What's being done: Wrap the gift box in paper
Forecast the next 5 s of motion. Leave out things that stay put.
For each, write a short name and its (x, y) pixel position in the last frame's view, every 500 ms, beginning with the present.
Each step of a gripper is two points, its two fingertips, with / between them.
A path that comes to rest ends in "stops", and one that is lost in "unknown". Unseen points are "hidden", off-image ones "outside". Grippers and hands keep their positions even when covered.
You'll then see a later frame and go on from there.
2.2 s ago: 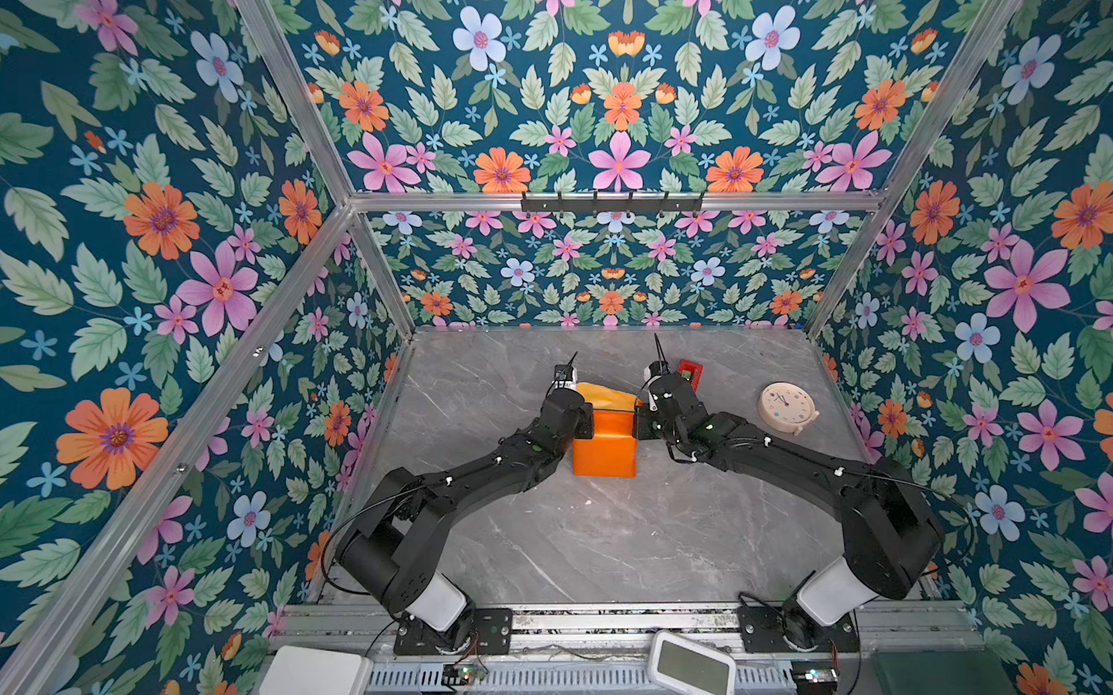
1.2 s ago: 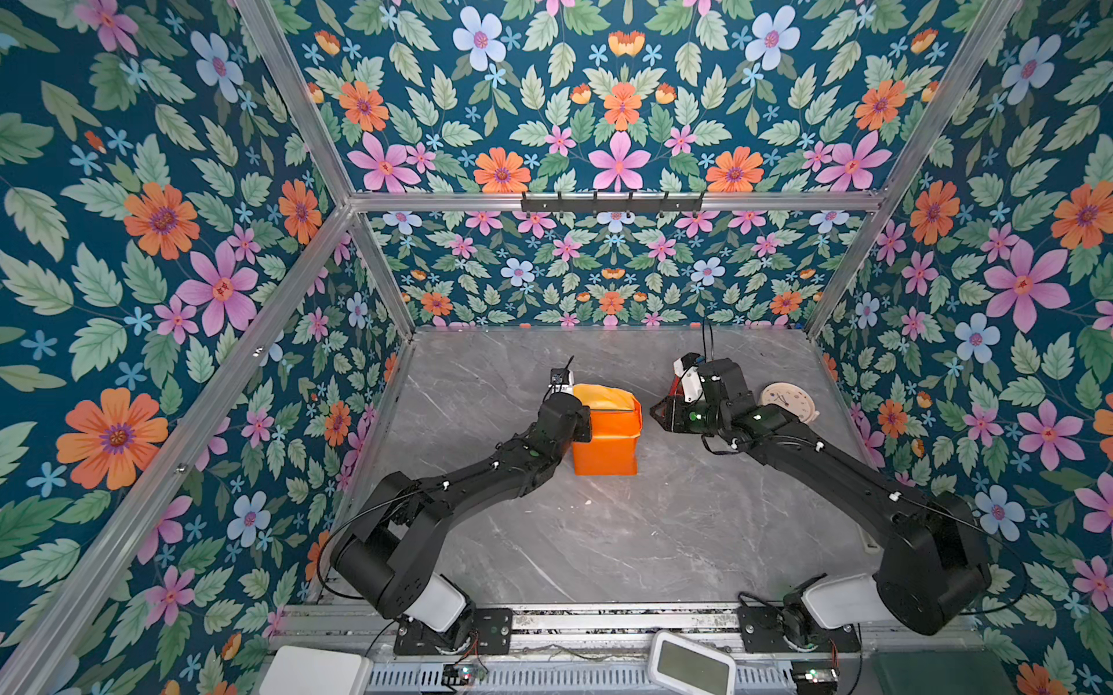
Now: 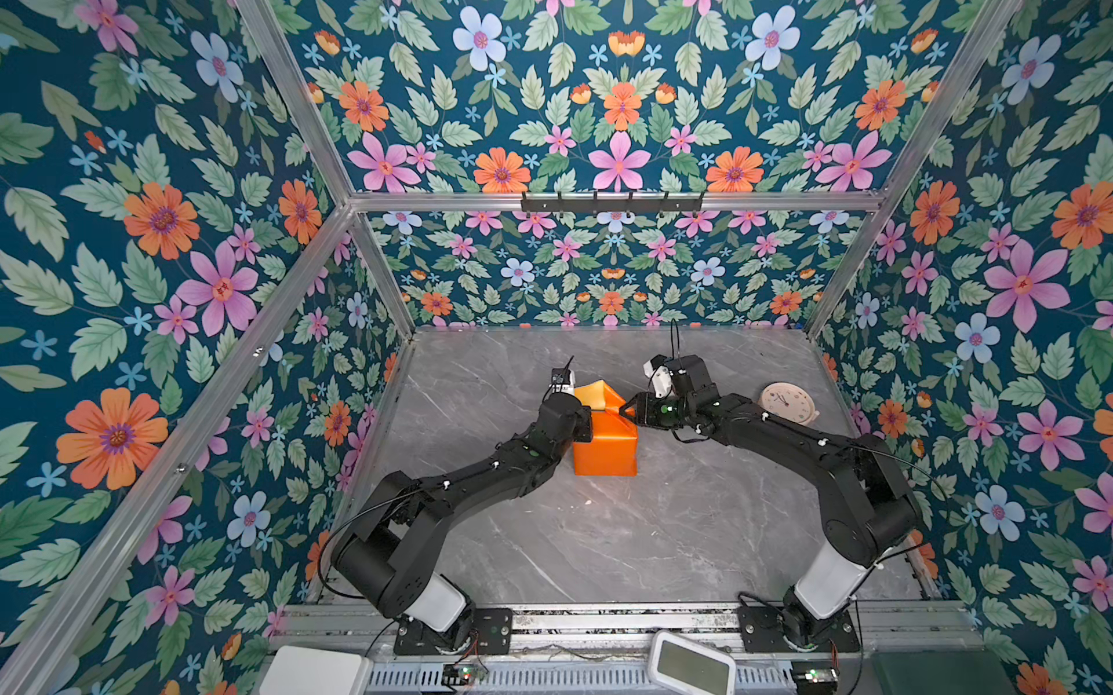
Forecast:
robot's left gripper: (579, 405)/(579, 405) (579, 405)/(583, 405) (559, 401)/(591, 401) (544, 415)/(570, 409) (558, 419)/(584, 414) (566, 414)/(592, 411) (572, 409)/(599, 409) (568, 412)/(597, 413) (569, 411)/(598, 413) (574, 403)/(603, 414) (587, 396)/(605, 413)

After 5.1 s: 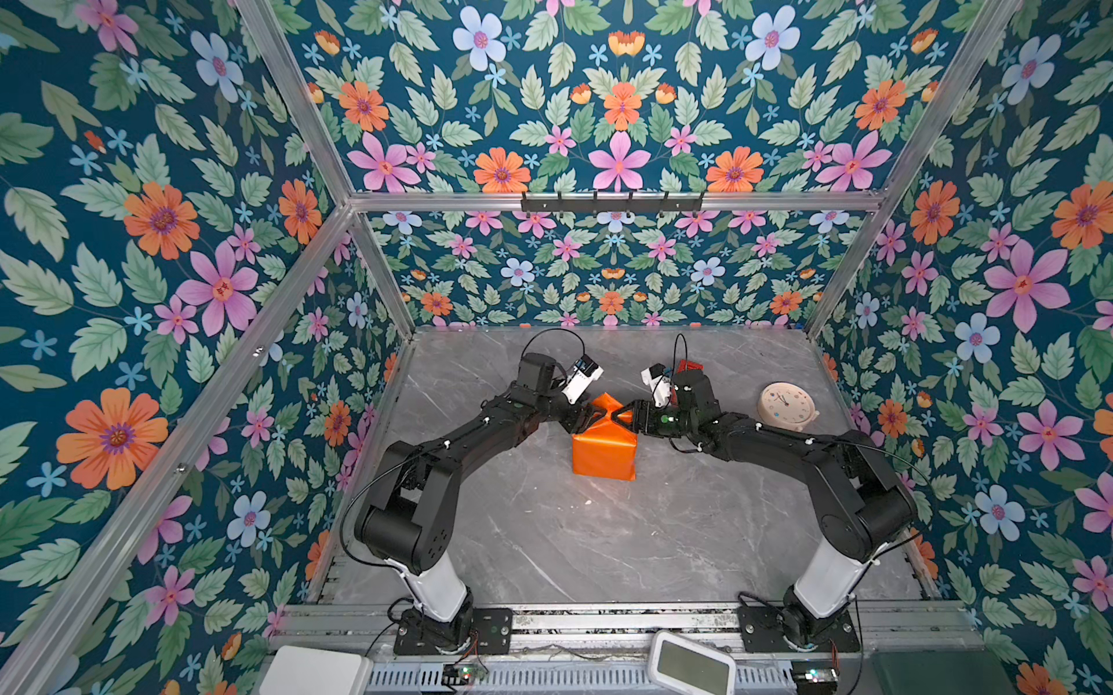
robot's left gripper: (590, 395)/(605, 411) (599, 397)/(608, 411) (605, 401)/(609, 407) (604, 409)/(604, 409) (597, 409)/(598, 410) (597, 410)/(601, 415) (602, 397)/(607, 404) (605, 410)/(606, 410) (608, 429)/(609, 430) stops

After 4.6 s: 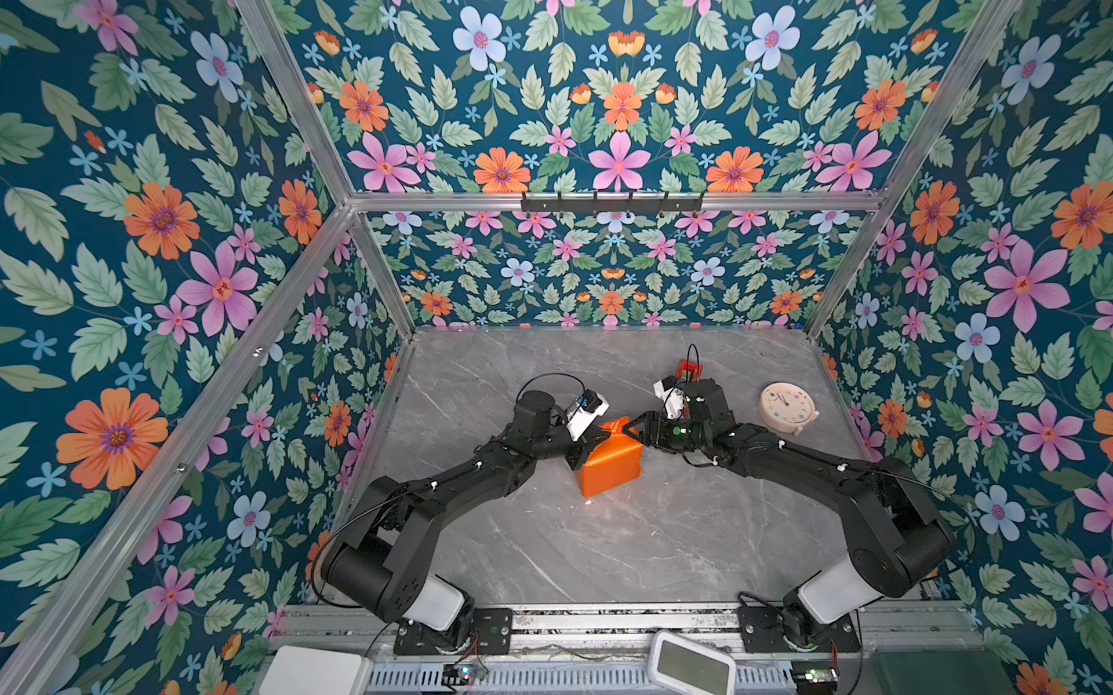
robot's left gripper: (610, 434)/(610, 434) (610, 432)/(612, 434) (610, 442)/(611, 444) (610, 443)/(610, 444) (613, 446)/(613, 447) (613, 447)/(614, 447) (611, 443)/(617, 451) (587, 410)/(612, 430) (572, 424)/(603, 440) stops

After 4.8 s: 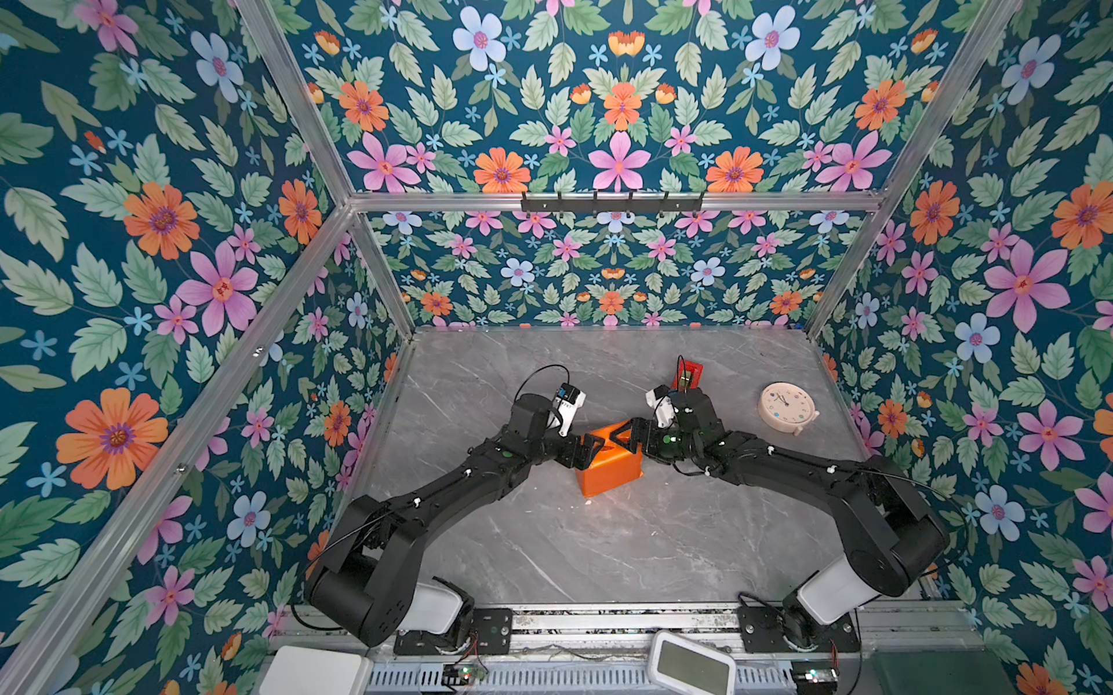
robot's right gripper: (611, 436)/(633, 445) (610, 448)/(636, 456) (609, 450)/(633, 458) (608, 444)/(636, 453) (607, 451)/(637, 461) (606, 457)/(636, 465) (619, 450)/(649, 457) (681, 402)/(701, 418) (681, 389)/(693, 400) (678, 390)/(688, 400) (677, 393)/(681, 398)

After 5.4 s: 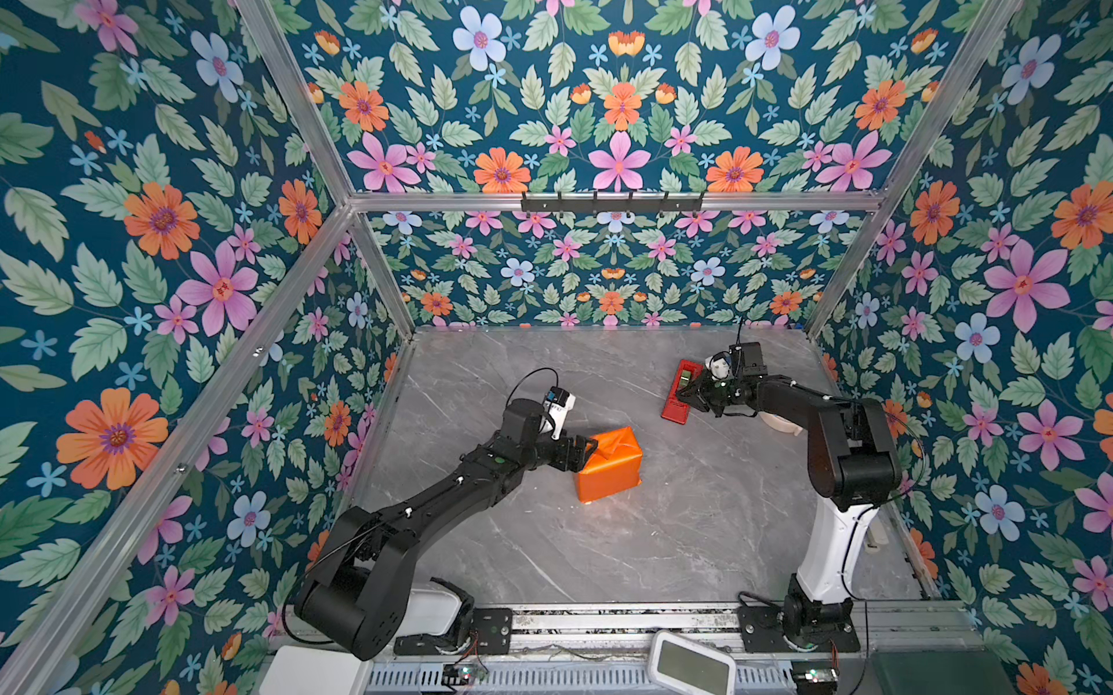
robot's right gripper: (677, 394)/(679, 396) (676, 393)/(677, 394) (677, 385)/(677, 386) (672, 390)/(672, 391) (668, 403)/(668, 404) (668, 420)/(668, 421) (677, 431)/(677, 431) (642, 424)/(642, 425) (607, 440)/(607, 441) (601, 442)/(601, 443) (599, 452)/(600, 453)

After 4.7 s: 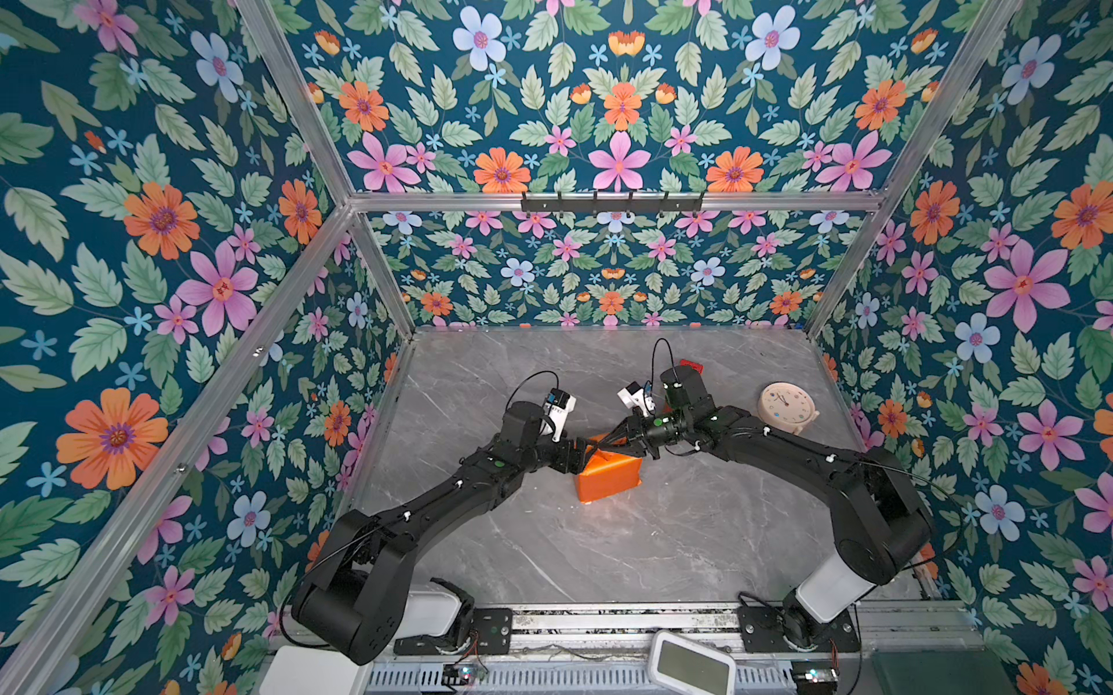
robot's right gripper: (599, 444)/(600, 445) (601, 458)/(601, 459) (602, 462)/(603, 463) (605, 463)/(606, 464) (608, 463)/(609, 464) (609, 463)/(610, 464) (607, 461)/(612, 466) (611, 469)/(611, 469) (609, 469)/(612, 472) (611, 467)/(620, 477) (614, 453)/(622, 458)

